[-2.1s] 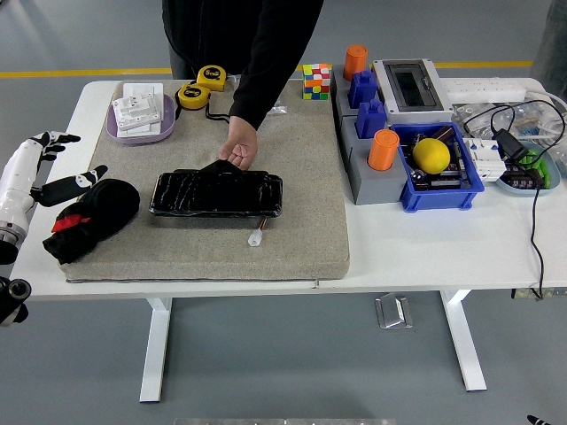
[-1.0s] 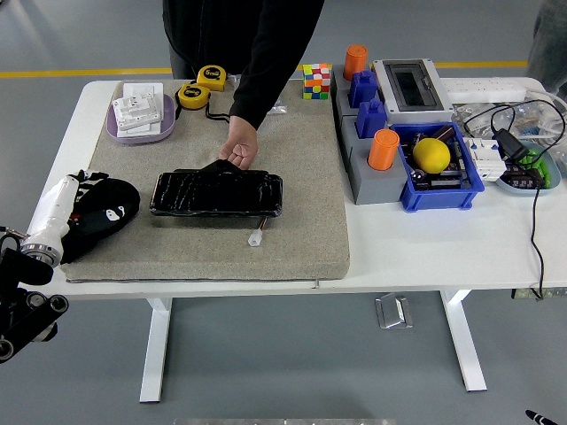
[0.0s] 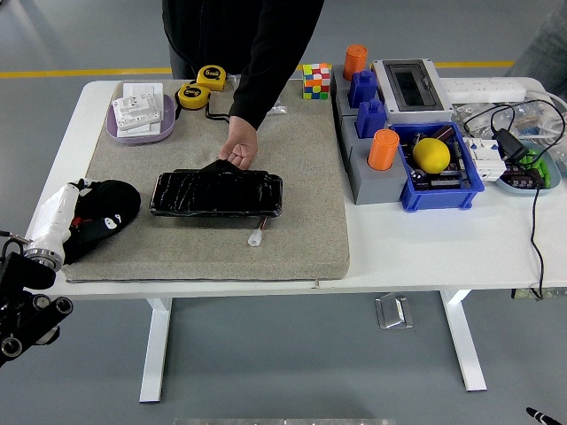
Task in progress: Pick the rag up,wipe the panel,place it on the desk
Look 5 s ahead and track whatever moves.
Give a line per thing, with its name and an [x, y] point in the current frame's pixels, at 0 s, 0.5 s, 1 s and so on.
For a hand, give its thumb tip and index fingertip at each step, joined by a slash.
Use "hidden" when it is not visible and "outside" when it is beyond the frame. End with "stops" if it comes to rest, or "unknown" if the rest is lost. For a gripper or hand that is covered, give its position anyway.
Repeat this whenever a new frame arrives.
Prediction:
black rag with red tag: [95, 220] [96, 222] [90, 221] [92, 220] [111, 196] [130, 192] [152, 197] [180, 199] [210, 199] [231, 199] [245, 204]
left robot hand: [128, 215]/[99, 185] [121, 212]/[98, 188] [111, 206]/[92, 181] [112, 204]/[93, 179] [132, 180]/[114, 154] [150, 177]/[134, 150] [174, 182]/[160, 155] [207, 186]/[196, 157] [237, 189]/[228, 159] [256, 191]/[250, 161] [271, 198]/[269, 167]
right robot hand: [557, 423]/[527, 409] [557, 423]/[527, 410] [558, 423]/[528, 410] [556, 423]/[526, 407] [558, 423]/[528, 408] [559, 423]/[529, 408] [561, 423]/[531, 409] [563, 423]/[534, 407] [565, 423]/[539, 406] [565, 423]/[542, 402] [565, 423]/[543, 402]

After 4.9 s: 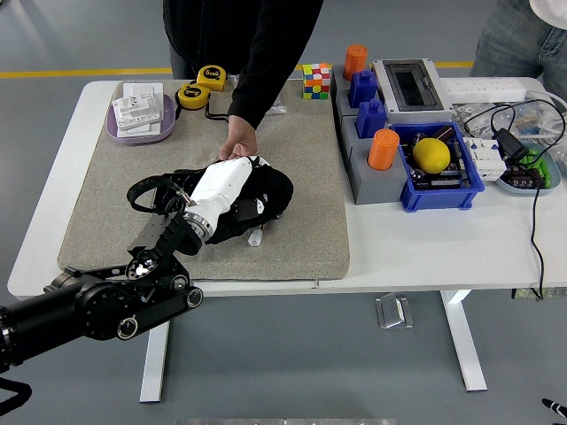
black rag with red tag: [245, 204] [243, 204] [228, 203] [207, 203] [180, 201] [156, 198] [140, 195] [154, 195] [174, 196] [205, 197] [236, 202]
left robot hand: [272, 198]/[269, 166] [269, 198]/[267, 167] [254, 195]/[251, 165] [234, 194]/[230, 165] [208, 190]/[201, 163] [183, 186]/[176, 159] [165, 182]/[158, 156] [179, 184]/[172, 156] [199, 184]/[194, 157] [229, 189]/[226, 159] [258, 197]/[258, 166]
right robot hand: [565, 423]/[543, 401] [565, 423]/[541, 403] [565, 423]/[537, 408] [560, 423]/[530, 413] [560, 423]/[530, 416] [562, 423]/[531, 415] [562, 423]/[532, 415] [562, 423]/[532, 414] [565, 423]/[535, 412] stops

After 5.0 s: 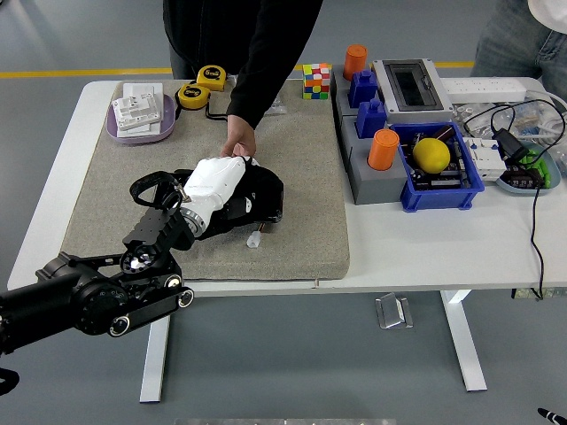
black rag with red tag: [236, 202] [245, 206] [222, 199] [189, 195] [154, 193] [132, 190] [158, 192] [194, 196] [229, 199] [248, 203] [237, 200]
left robot hand: [258, 197]/[258, 166] [268, 201]/[270, 171] [245, 192]/[244, 162] [214, 186]/[212, 157] [177, 182]/[173, 155] [154, 178]/[149, 150] [181, 181]/[178, 152] [217, 189]/[216, 159] [252, 195]/[254, 165] [269, 201]/[273, 170] [259, 196]/[262, 165]

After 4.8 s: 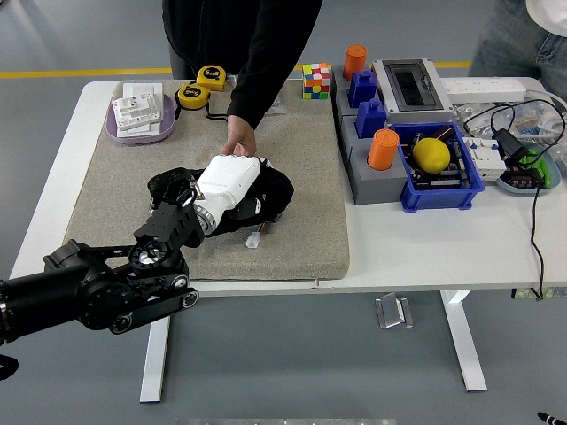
black rag with red tag: [245, 202] [226, 197] [206, 193] [184, 193] [164, 194] [140, 191] [116, 188] [102, 198] [95, 210] [95, 216] [96, 216]
left robot hand: [267, 198]/[270, 167] [248, 191]/[250, 161] [228, 186]/[229, 157] [207, 185]/[208, 156] [187, 186]/[188, 158] [161, 181]/[160, 153] [136, 178]/[134, 149] [122, 187]/[117, 159] [116, 197]/[108, 171] [117, 203]/[106, 175] [123, 204]/[105, 172]

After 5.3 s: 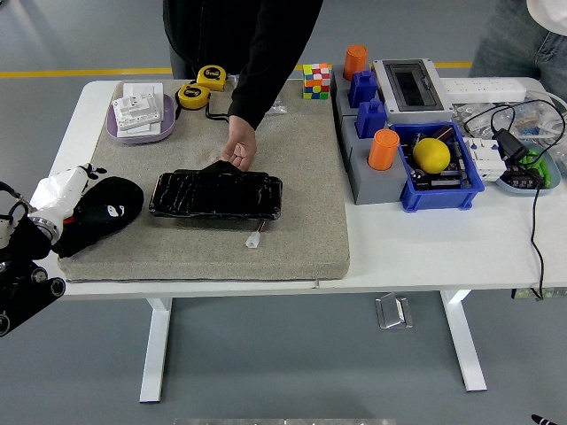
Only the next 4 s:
left robot hand: [131, 205]/[106, 171] [126, 201]/[97, 169] [124, 178]/[91, 148] [136, 155]/[103, 122] [130, 127]/[94, 92] [131, 114]/[94, 78] [120, 101]/[91, 72] [97, 89]/[71, 62] [94, 99]/[68, 71]

